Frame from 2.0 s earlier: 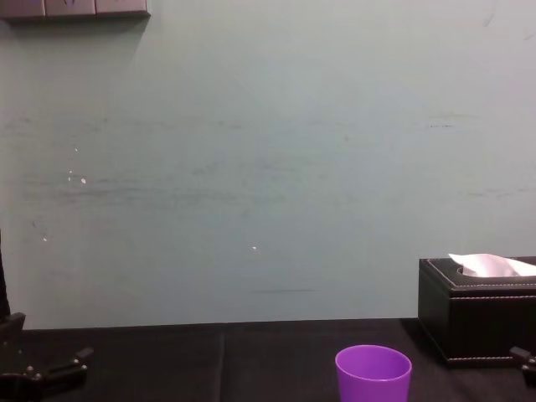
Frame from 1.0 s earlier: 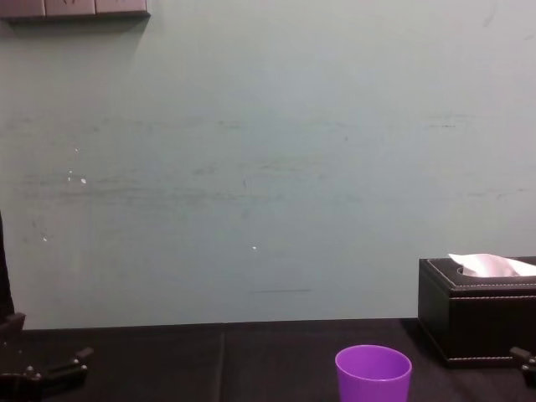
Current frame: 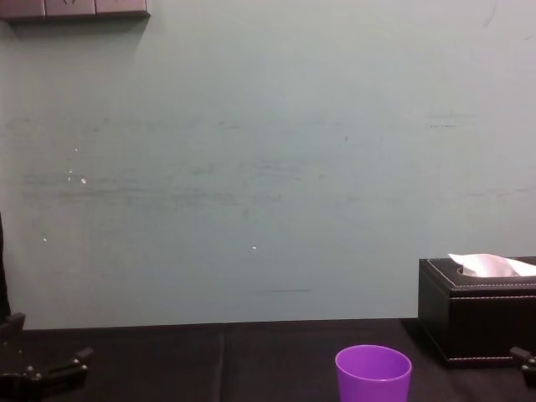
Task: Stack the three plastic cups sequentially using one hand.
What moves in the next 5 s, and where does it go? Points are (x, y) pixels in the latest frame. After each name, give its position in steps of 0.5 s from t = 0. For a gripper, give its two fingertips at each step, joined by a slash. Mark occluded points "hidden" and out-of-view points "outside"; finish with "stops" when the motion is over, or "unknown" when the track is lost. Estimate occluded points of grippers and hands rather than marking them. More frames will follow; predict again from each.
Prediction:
right gripper: (513, 353)/(534, 322) (519, 329)/(534, 301) outside outside outside outside outside outside outside outside outside

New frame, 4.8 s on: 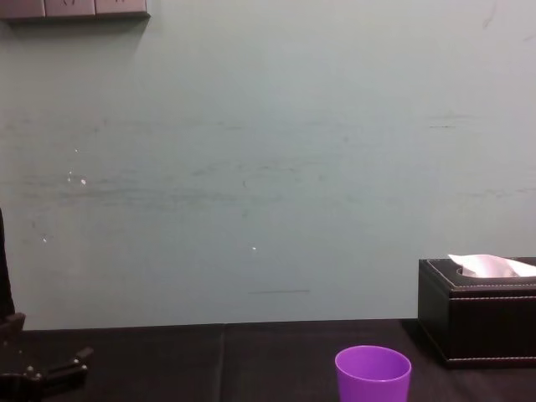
blue plastic cup: hidden hidden hidden (518, 400) (489, 349) (430, 298) (389, 292) (376, 304) (371, 319) (369, 336) (372, 370)
right gripper: outside outside outside outside (444, 317)/(477, 296) (402, 299)/(434, 281) (361, 293)/(392, 276) (348, 306)/(379, 288) (344, 322)/(375, 302) (341, 333)/(374, 312) (339, 332)/(382, 308)

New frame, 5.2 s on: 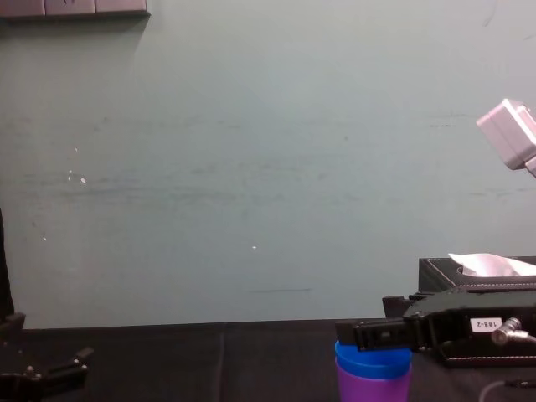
right gripper: (338, 332)/(385, 307) (422, 355)/(450, 328) (505, 378)/(514, 349) outside outside outside outside outside outside outside outside

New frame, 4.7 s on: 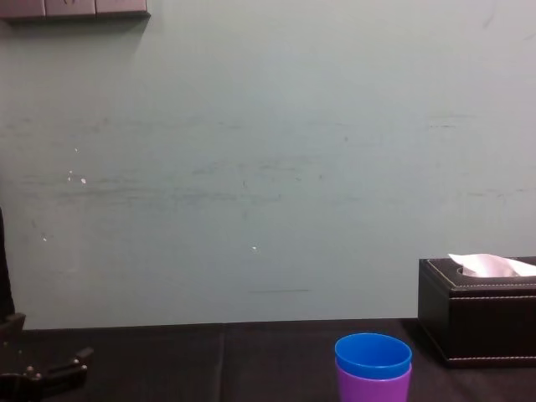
yellow-green plastic cup: hidden hidden (398, 371) (395, 307) (385, 269) (380, 285) (376, 302) (374, 313) (373, 355) (373, 374) (373, 374)
right gripper: outside outside outside (359, 323)/(397, 298) (351, 278)/(385, 260) (348, 296)/(381, 276) (345, 313)/(377, 291) (343, 322)/(377, 298) (341, 324)/(381, 294) (386, 323)/(436, 296) (453, 321)/(517, 302)

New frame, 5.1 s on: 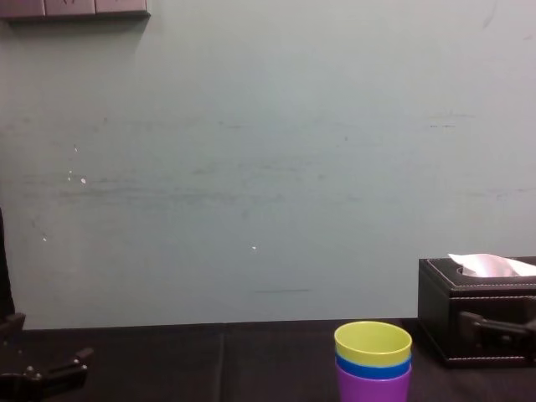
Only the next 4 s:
right gripper: (462, 321)/(528, 303) (496, 369)/(534, 343) stops

